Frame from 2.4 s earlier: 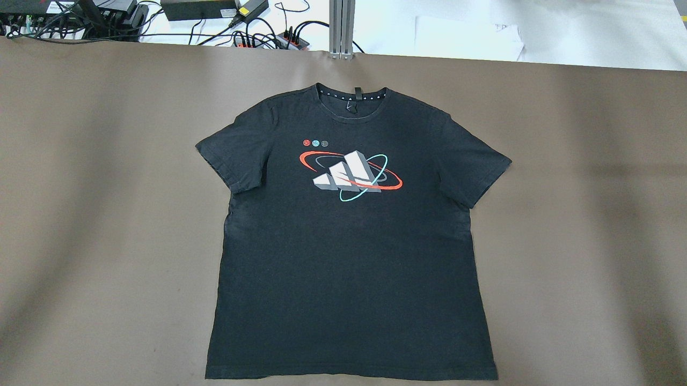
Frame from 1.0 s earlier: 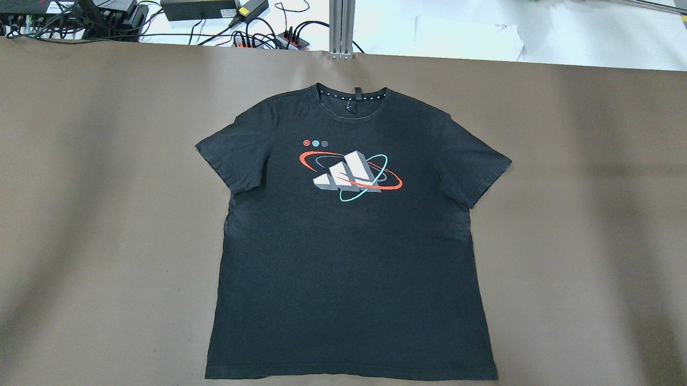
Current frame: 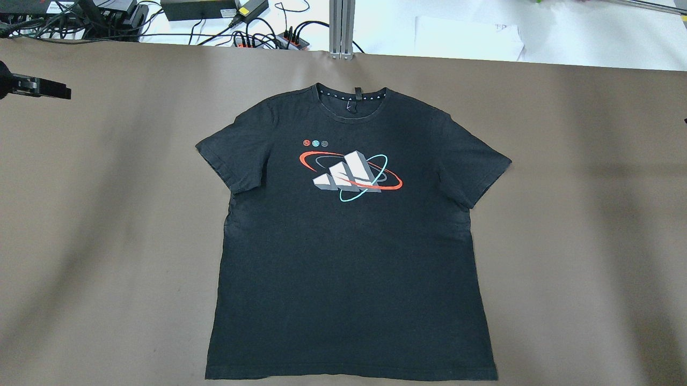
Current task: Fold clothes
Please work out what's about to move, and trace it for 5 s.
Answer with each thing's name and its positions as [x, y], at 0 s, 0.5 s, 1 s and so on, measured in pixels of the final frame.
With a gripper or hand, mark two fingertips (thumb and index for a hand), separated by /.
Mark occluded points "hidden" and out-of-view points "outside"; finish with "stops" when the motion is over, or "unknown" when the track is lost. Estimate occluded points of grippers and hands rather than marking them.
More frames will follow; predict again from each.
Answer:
robot's left gripper: [26, 88]/[68, 93] [85, 91]/[122, 92] [135, 97]/[171, 97] [172, 108]/[207, 106] [175, 109]/[211, 107] [178, 110]/[213, 109] [178, 110]/[214, 109] [179, 110]/[214, 108] [180, 109]/[215, 108] [182, 109]/[217, 108] [185, 114]/[220, 113]
robot's right gripper: outside [639, 127]/[680, 112] [561, 143]/[596, 137] [513, 152]/[545, 150] [496, 161]/[528, 159] [495, 166]/[526, 164] [492, 168]/[518, 166] [490, 160]/[495, 159] [474, 141]/[475, 141] [417, 120]/[417, 120] [377, 128]/[391, 127]

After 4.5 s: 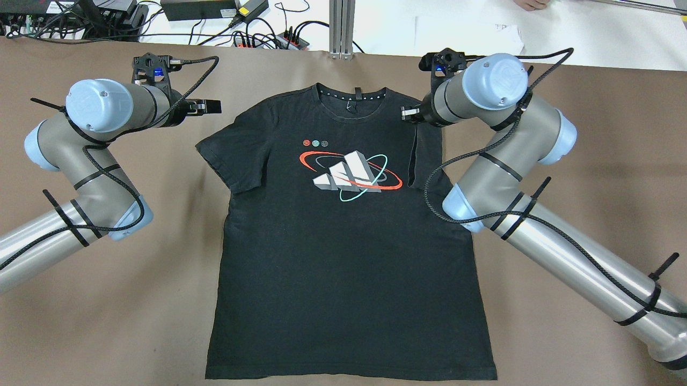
human hand: [549, 2]/[543, 9] [549, 2]/[542, 9] [548, 2]/[543, 9] [548, 3]/[543, 9] [545, 3]/[540, 10] [532, 1]/[523, 5] [529, 0]/[520, 3] [529, 0]/[520, 4] outside outside outside
robot's left gripper: [182, 109]/[217, 108] [185, 114]/[220, 113] [190, 122]/[225, 122] [183, 140]/[216, 145] [185, 142]/[218, 147] [190, 141]/[221, 146] [209, 141]/[214, 142] [221, 133]/[223, 133] [245, 124]/[246, 124] [284, 122]/[285, 122] [298, 115]/[300, 115]
robot's right gripper: [414, 120]/[415, 120] [375, 128]/[391, 127] [362, 124]/[397, 122] [362, 120]/[398, 118] [362, 120]/[398, 119] [362, 121]/[398, 119] [362, 121]/[398, 120] [364, 123]/[400, 121] [369, 127]/[405, 126] [375, 131]/[411, 129] [380, 134]/[416, 133]

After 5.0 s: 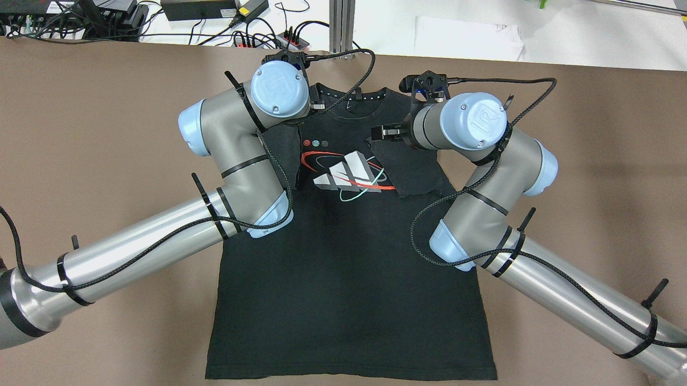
robot's left gripper: [298, 115]/[300, 115] [297, 114]/[300, 114] [289, 102]/[319, 98] [259, 128]/[298, 118] [243, 185]/[281, 171] [219, 239]/[258, 227] [208, 263]/[248, 253] [207, 263]/[247, 253] [207, 264]/[247, 254] [207, 263]/[247, 254] [207, 273]/[247, 265]
robot's right gripper: [380, 135]/[416, 133] [383, 138]/[419, 137] [383, 135]/[419, 134] [385, 154]/[421, 153] [434, 207]/[469, 211] [468, 265]/[500, 272] [481, 316]/[512, 323] [474, 350]/[505, 353] [471, 357]/[502, 362] [477, 359]/[485, 360] [477, 359]/[477, 359]

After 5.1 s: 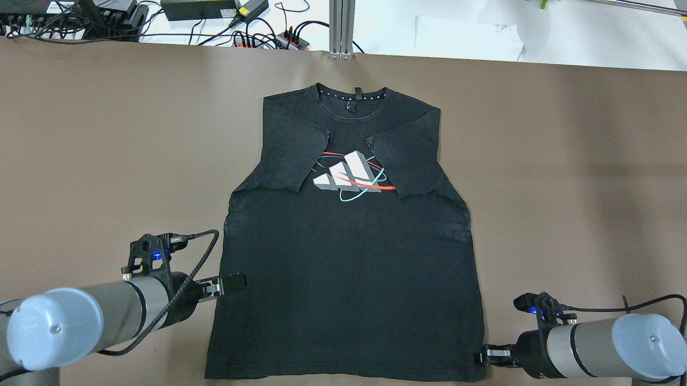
black printed T-shirt: [350, 246] [350, 246] [350, 246] [350, 246] [350, 246] [349, 248] [348, 261] [358, 280] [358, 263] [357, 247] [355, 234]
robot's left gripper: [206, 285]/[246, 277] [194, 333]/[232, 329] [194, 359]/[231, 357] [202, 361]/[236, 360] [219, 359]/[227, 359] [226, 362]/[227, 362] [204, 361]/[205, 361] outside [209, 368]/[210, 367] [208, 282]/[209, 281] [232, 219]/[233, 219]
robot's right gripper: [475, 359]/[476, 359] [475, 358]/[475, 358] [473, 357]/[474, 357] [472, 356]/[473, 356] [472, 356]/[473, 356] [472, 357]/[472, 357] [501, 376]/[502, 376] outside [548, 369]/[548, 369] [502, 263]/[503, 264] [489, 199]/[490, 199]

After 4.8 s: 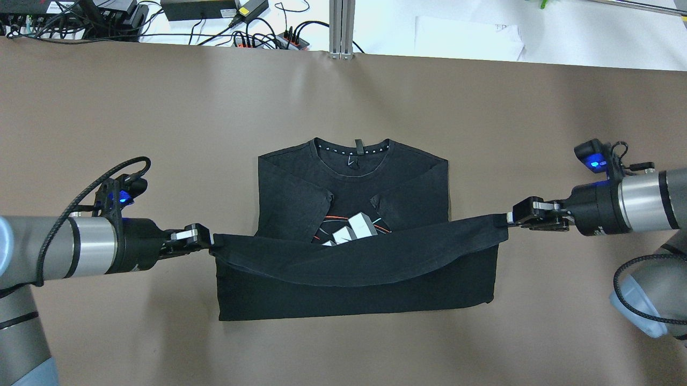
black printed T-shirt: [356, 238] [354, 230] [354, 222] [359, 212] stops
robot's left gripper: [223, 241]/[224, 240] [231, 200]/[232, 200] [224, 177]/[225, 177] [226, 163]/[227, 163] [237, 156]/[238, 155] [243, 155]/[245, 154] [224, 155]/[250, 142] [216, 153]/[247, 136] [213, 151]/[243, 135] stops
robot's right gripper: [494, 221]/[494, 221] [479, 181]/[480, 182] [480, 163]/[480, 163] [495, 153]/[495, 153] [483, 143]/[484, 143] [472, 136]/[473, 137] [465, 126]/[494, 139] [476, 154]/[504, 169] [481, 206]/[510, 218] [466, 235]/[495, 245] [459, 251]/[488, 259]

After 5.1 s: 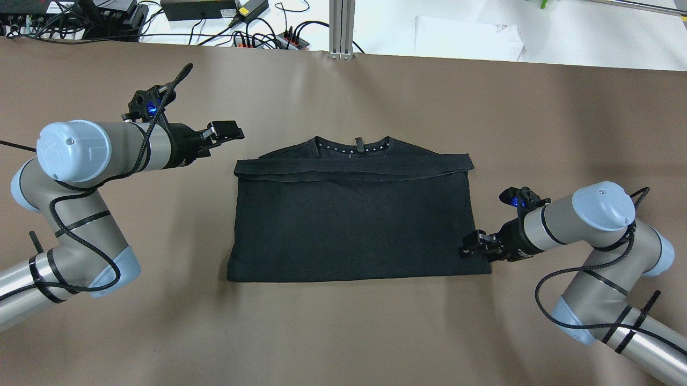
black printed T-shirt: [356, 212] [356, 213] [354, 224] [348, 249] [346, 262] [345, 270] stops
robot's left gripper: [211, 150]/[242, 134] [212, 150]/[243, 134] [212, 150]/[243, 133] [212, 149]/[243, 132] [212, 149]/[243, 132] [211, 154]/[242, 138] [194, 198]/[227, 184] [192, 229]/[224, 217] [199, 236]/[231, 226] [208, 233]/[234, 225] [226, 230]/[229, 230]
robot's right gripper: [459, 252]/[487, 259] [470, 258]/[472, 259] [465, 282]/[466, 282] [430, 339]/[431, 340] [396, 381]/[403, 383] [392, 347]/[426, 357] [416, 283]/[448, 295] [425, 259]/[456, 269] [428, 246]/[459, 256] stops

